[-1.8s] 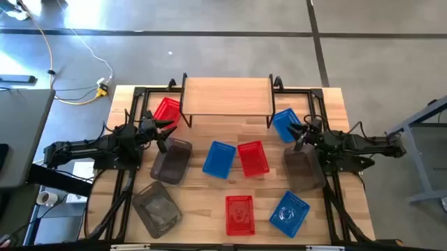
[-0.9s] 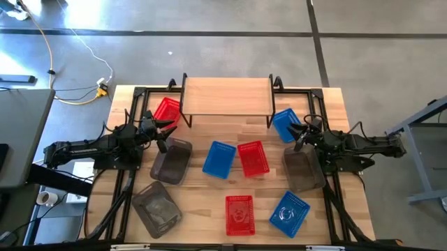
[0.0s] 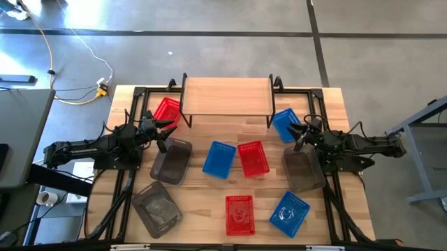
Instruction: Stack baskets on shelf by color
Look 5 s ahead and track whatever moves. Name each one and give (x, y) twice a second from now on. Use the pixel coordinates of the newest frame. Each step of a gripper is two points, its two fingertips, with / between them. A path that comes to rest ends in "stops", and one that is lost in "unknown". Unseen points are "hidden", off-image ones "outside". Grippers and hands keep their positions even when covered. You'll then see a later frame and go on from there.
robot's left gripper: (175, 122)/(177, 127) (175, 122)/(177, 127) (175, 122)/(177, 127) (176, 123)/(178, 127) (174, 119)/(175, 122) (170, 116)/(172, 119) (163, 118)/(167, 120) (160, 131)/(165, 133) (158, 141)/(163, 143) (157, 147)/(162, 149) (155, 152)/(160, 154)

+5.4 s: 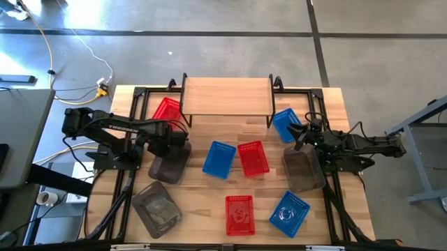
gray plastic basket: (170, 161) (172, 162) (184, 154) (197, 132) (195, 90) (193, 72) (197, 80) (198, 86) stops
robot's left gripper: (158, 154)/(159, 155) (162, 153)/(162, 153) (172, 148)/(172, 148) (188, 124)/(188, 124) (181, 84)/(181, 84) (178, 70)/(178, 70) (181, 78)/(181, 78) (184, 85)/(184, 85) (183, 85)/(184, 85) (182, 85)/(185, 85) (183, 77)/(186, 77)

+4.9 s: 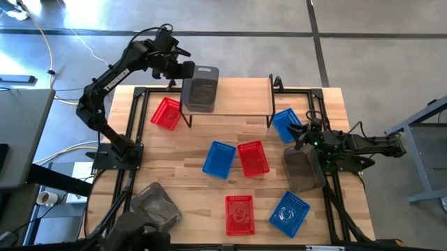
red plastic basket: (253, 159) (253, 159) (253, 159) (253, 159) (253, 159) (253, 159) (253, 159) (254, 160) (255, 161) (259, 151) (263, 124)
robot's left gripper: (184, 78)/(187, 78) (184, 80)/(187, 81) (190, 102)/(192, 104) (197, 122)/(199, 124) (200, 134)/(202, 137) stops
robot's right gripper: (286, 127)/(288, 124) (287, 123)/(288, 120) (293, 116)/(295, 112) (282, 134)/(283, 129) (269, 156)/(269, 151) (265, 175)/(263, 169) (260, 179)/(259, 173) (260, 179)/(260, 177) (261, 177)/(261, 177) (265, 167)/(265, 167) (269, 143)/(269, 143)

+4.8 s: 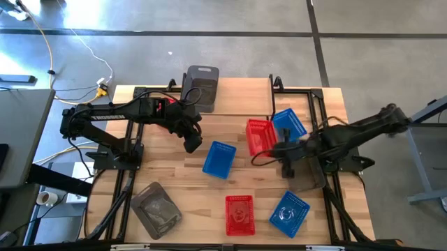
red plastic basket: (262, 138) (265, 104) (264, 93) (260, 95) stops
robot's left gripper: (200, 137)/(202, 139) (200, 137)/(202, 139) (200, 136)/(202, 138) (200, 136)/(202, 138) (200, 136)/(202, 138) (200, 136)/(202, 138) (200, 136)/(202, 138) (200, 136)/(202, 138) (200, 140)/(201, 143) (199, 154)/(200, 157) (201, 163)/(200, 171)
robot's right gripper: (267, 154)/(267, 154) (268, 123)/(268, 123) (266, 112)/(266, 112) (263, 113)/(263, 113) (263, 112)/(263, 112) (263, 112)/(263, 112) (263, 112)/(263, 112) (263, 112)/(263, 109) (263, 107)/(263, 103) (262, 105)/(262, 102) (258, 119)/(259, 116)

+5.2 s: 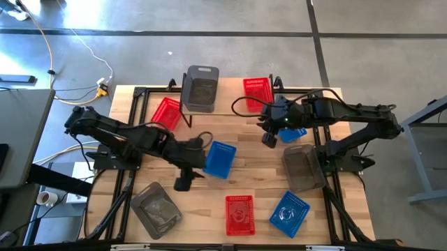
blue plastic basket: (219, 160) (219, 160) (219, 160) (220, 159) (222, 160) (226, 160) (229, 147) (231, 124) (229, 109) (228, 101) (229, 96)
robot's left gripper: (207, 168)/(205, 177) (212, 172)/(210, 179) (214, 170)/(211, 177) (213, 171)/(212, 176) (214, 176)/(213, 176) (221, 173)/(221, 173) (227, 159)/(227, 159) (229, 136)/(229, 136) (227, 120)/(227, 120) (227, 112)/(227, 112) (227, 106)/(227, 106)
robot's right gripper: (257, 124)/(258, 121) (257, 125)/(259, 121) (257, 125)/(259, 121) (258, 125)/(259, 121) (260, 121)/(261, 118) (263, 114)/(265, 110) (270, 104)/(273, 101) (273, 100)/(276, 97) stops

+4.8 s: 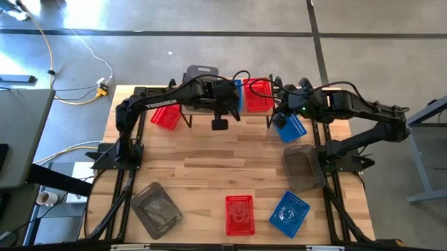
robot's left gripper: (227, 108)/(227, 108) (227, 107)/(227, 107) (227, 106)/(227, 108) (226, 107)/(226, 113) (223, 103)/(224, 111) (213, 99)/(215, 108) (197, 117)/(198, 126) (196, 130)/(197, 139) (197, 134)/(198, 143) stops
robot's right gripper: (273, 99)/(276, 96) (273, 99)/(276, 96) (273, 99)/(276, 96) (273, 100)/(276, 97) (277, 99)/(279, 96) (288, 107)/(291, 105) (292, 132)/(295, 131) (300, 163)/(303, 161) (312, 174)/(315, 171) (319, 177)/(325, 174) (318, 176)/(323, 174)

